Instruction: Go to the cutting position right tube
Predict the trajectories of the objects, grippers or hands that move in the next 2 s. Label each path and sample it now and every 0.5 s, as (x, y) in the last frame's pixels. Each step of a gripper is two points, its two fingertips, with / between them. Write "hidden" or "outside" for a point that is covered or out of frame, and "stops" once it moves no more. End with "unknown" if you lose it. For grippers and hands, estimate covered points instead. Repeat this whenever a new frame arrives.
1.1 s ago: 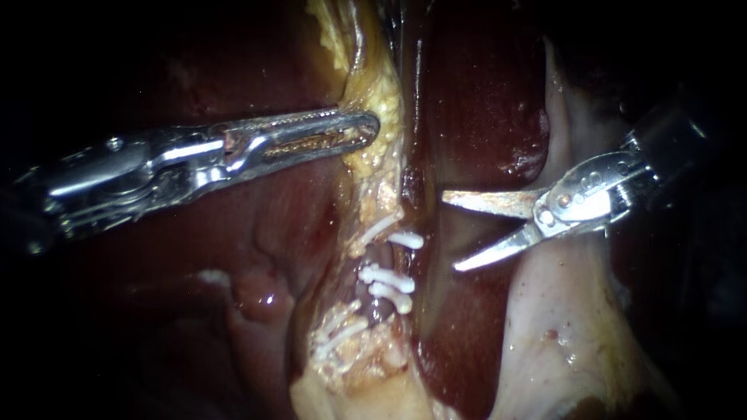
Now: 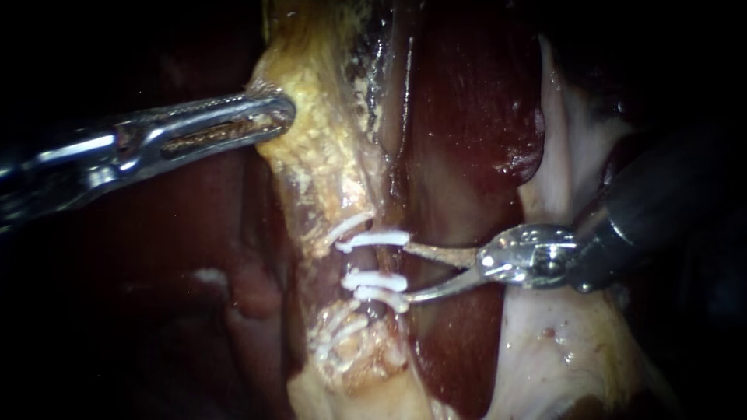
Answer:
yellowish gallbladder with clipped tubes: (324, 114) (317, 111) (309, 109) stops
left gripper: (288, 103)/(293, 118) (276, 99)/(280, 114) (263, 95)/(268, 111) (257, 93)/(262, 110) (256, 93)/(260, 110)
right gripper: (403, 246)/(404, 299) (392, 250)/(392, 298) (381, 253)/(380, 297) (368, 254)/(363, 293) (357, 254)/(347, 289)

